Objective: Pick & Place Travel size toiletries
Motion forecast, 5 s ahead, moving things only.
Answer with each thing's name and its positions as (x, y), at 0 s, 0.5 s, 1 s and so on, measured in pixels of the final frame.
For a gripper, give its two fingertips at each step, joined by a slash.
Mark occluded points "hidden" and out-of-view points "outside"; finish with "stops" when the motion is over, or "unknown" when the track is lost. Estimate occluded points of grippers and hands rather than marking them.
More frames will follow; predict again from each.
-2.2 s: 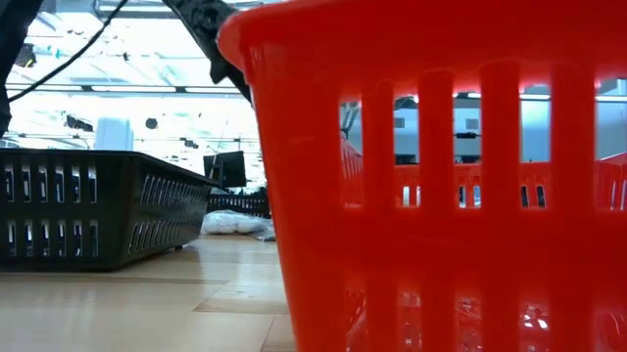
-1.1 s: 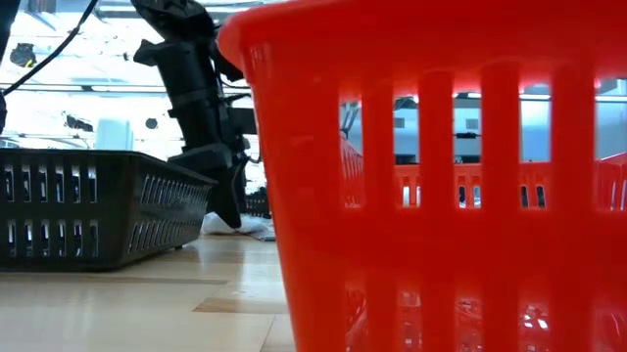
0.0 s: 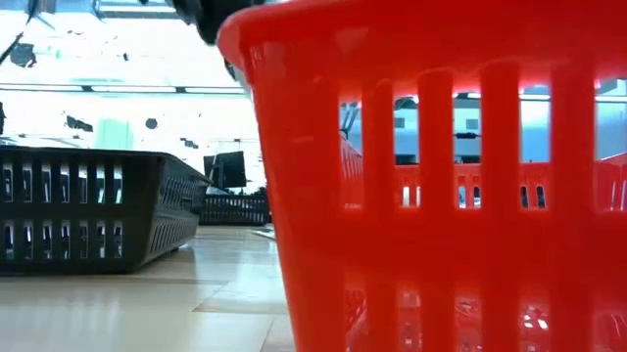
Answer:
clear bag of cotton balls and swabs: (274, 78) (268, 58) (262, 37) (260, 25) (262, 28) (264, 31) (266, 31) (267, 31) (276, 31) hidden hidden
left gripper: (299, 73)/(304, 68) (289, 58)/(294, 53) (280, 43)/(283, 38) (275, 35)/(278, 30) (276, 38)/(279, 33) (278, 41)/(281, 36) (279, 42)/(282, 36) (280, 42)/(283, 36) (294, 39)/(297, 33) outside outside

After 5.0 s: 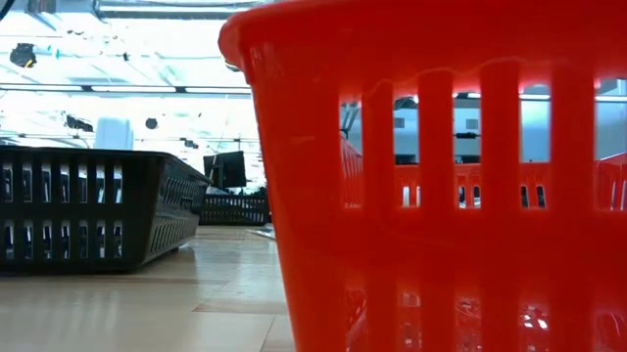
clear bag of cotton balls and swabs: hidden hidden hidden hidden (282, 12) (241, 6) (172, 34) (148, 92) (164, 162) (178, 151) (181, 154)
black slotted basket: (84, 208) (84, 208) (84, 208) (84, 208) (84, 208) (84, 208) (84, 208) (85, 208) (90, 208) (106, 209) (106, 209)
left gripper: outside outside outside outside outside outside (200, 21)/(203, 16) (181, 83)/(185, 77) (194, 167)/(198, 161) (200, 157)/(206, 152) (188, 159)/(197, 147)

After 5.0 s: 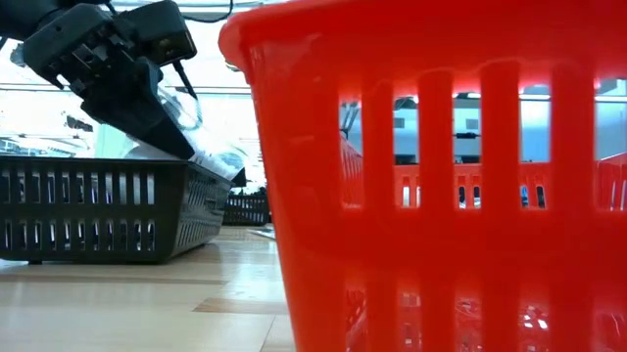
clear bag of cotton balls and swabs: (181, 154) (182, 158) (168, 155) (131, 152) (122, 154) (137, 148) (151, 141) (161, 162) (179, 177) (186, 181) (186, 181)
black slotted basket: (106, 209) (106, 209) (106, 209) (106, 209) (106, 209) (113, 209) (121, 209) stops
left gripper: (188, 159)/(197, 147) (186, 128)/(191, 121) (186, 143)/(190, 138) (168, 130)/(174, 123) (148, 143)/(157, 137) (156, 127)/(173, 117) (165, 111)/(189, 96) (179, 133)/(198, 121) (193, 141)/(201, 137) outside outside

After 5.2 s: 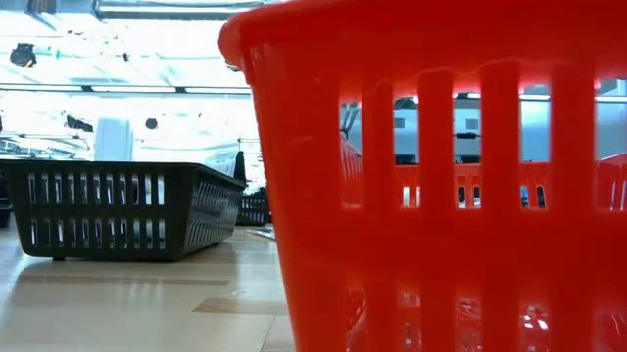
clear bag of cotton balls and swabs: (186, 181) (186, 181) (186, 181) (186, 181) (185, 181) (177, 180) (159, 179) (119, 176) (103, 176) stops
black slotted basket: (122, 209) (122, 209) (122, 209) (122, 209) (122, 209) (115, 209) (97, 209) (53, 206) (43, 206) stops
left gripper: outside (299, 68)/(306, 65) (303, 117)/(311, 113) (286, 144)/(294, 140) (271, 189)/(279, 185) (256, 200)/(265, 198) (227, 206)/(240, 204) (170, 226)/(187, 227) (236, 184)/(247, 184) (267, 195)/(281, 193) (269, 226)/(293, 223)

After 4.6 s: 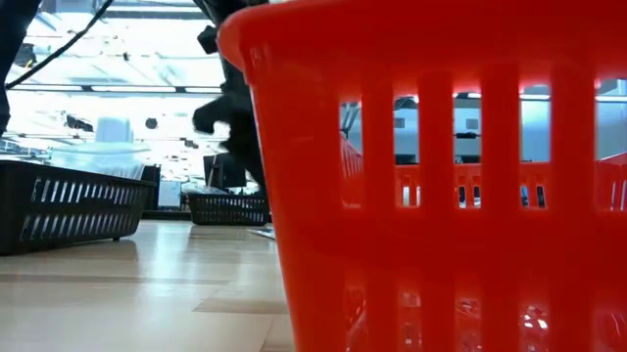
flat toiletry packet: (271, 235) (271, 235) (266, 235) (257, 234) (253, 233) (284, 235) stops
left gripper: (270, 200)/(286, 198) (269, 232)/(294, 229) (268, 239)/(291, 236) (269, 235)/(283, 235) (270, 230)/(282, 230) (304, 152)/(313, 147) (300, 148)/(309, 142) (290, 147)/(301, 140) (283, 170)/(295, 163) (282, 209)/(294, 203) (284, 233)/(296, 227)

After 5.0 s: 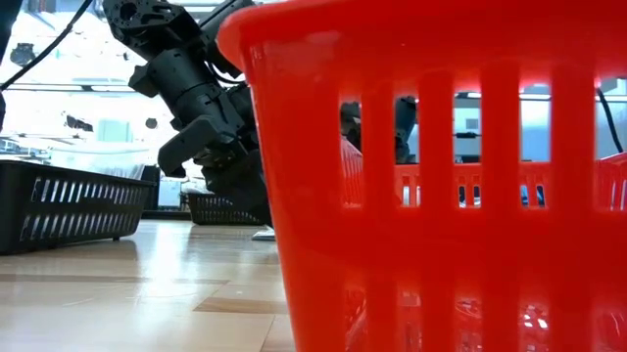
left gripper: (284, 233)/(296, 227) (281, 233)/(293, 227) (283, 235)/(294, 229) (277, 240)/(288, 234) stops

